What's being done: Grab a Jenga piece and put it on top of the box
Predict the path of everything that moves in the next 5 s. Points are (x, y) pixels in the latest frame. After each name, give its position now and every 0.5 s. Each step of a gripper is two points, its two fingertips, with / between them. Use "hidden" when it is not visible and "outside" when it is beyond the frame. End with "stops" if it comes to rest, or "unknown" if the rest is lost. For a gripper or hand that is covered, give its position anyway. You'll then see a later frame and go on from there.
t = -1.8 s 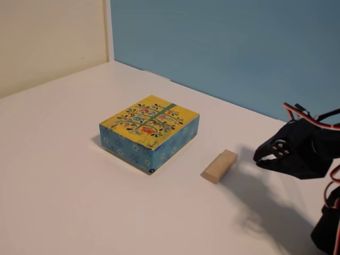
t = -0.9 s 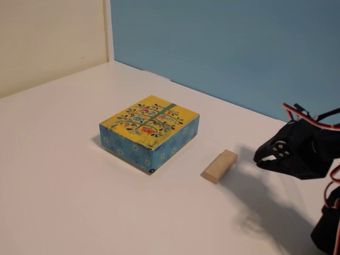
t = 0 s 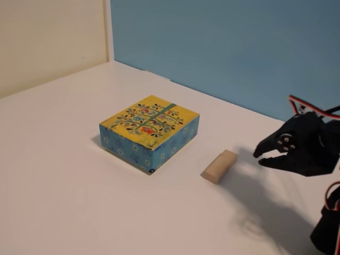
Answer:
gripper: (259, 163)/(258, 161) (251, 144)/(246, 137) (244, 160)/(230, 149) (246, 168)/(217, 154) (236, 150)/(203, 132) (233, 171)/(203, 161) (234, 177)/(209, 170) (231, 175)/(227, 174) (227, 170)/(208, 163) (230, 172)/(201, 162) (235, 168)/(205, 157)

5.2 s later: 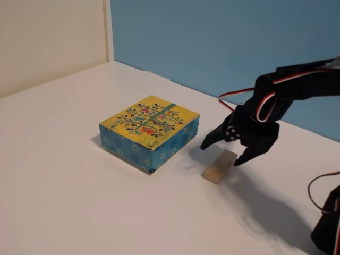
wooden Jenga block: (220, 167) (218, 166) (218, 166) (218, 166) (219, 166) (219, 166) (219, 166) (220, 167) (227, 168) (228, 167) (228, 153)
gripper: (233, 165)/(205, 152) (229, 167)/(206, 156) (233, 162)/(210, 151) (231, 165)/(213, 157) (231, 159)/(208, 148) (230, 161)/(206, 150) (230, 171)/(207, 162) (233, 173)/(212, 165) (234, 172)/(223, 168) (234, 172)/(224, 168) (233, 153)/(223, 148)

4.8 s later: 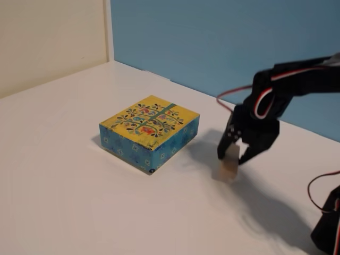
wooden Jenga block: (230, 163) (225, 139) (222, 119) (211, 103) (191, 94) (176, 100) (162, 105) (151, 110) (153, 119) (155, 126) (157, 124)
gripper: (235, 166)/(225, 162) (230, 143)/(220, 138) (224, 121)/(214, 114) (220, 107)/(211, 98) (194, 100)/(184, 92) (179, 106)/(168, 99) (166, 113)/(155, 107) (157, 116)/(146, 111) (158, 132)/(147, 127) (162, 130)/(151, 126) (163, 128)/(153, 124)

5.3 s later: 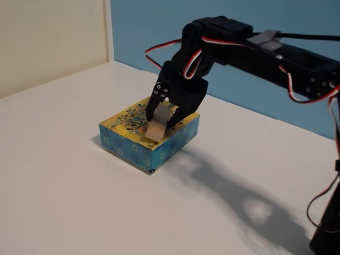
wooden Jenga block: (158, 123) (154, 129) stops
gripper: (164, 127)/(154, 123) (165, 128)/(141, 116) (166, 127)/(136, 113) (180, 109)/(150, 92) (196, 86)/(169, 67) (223, 97)/(211, 89) (234, 107)/(234, 107) (243, 116)/(243, 116) (248, 136)/(248, 136) (249, 165)/(249, 165) (251, 167)/(251, 167)

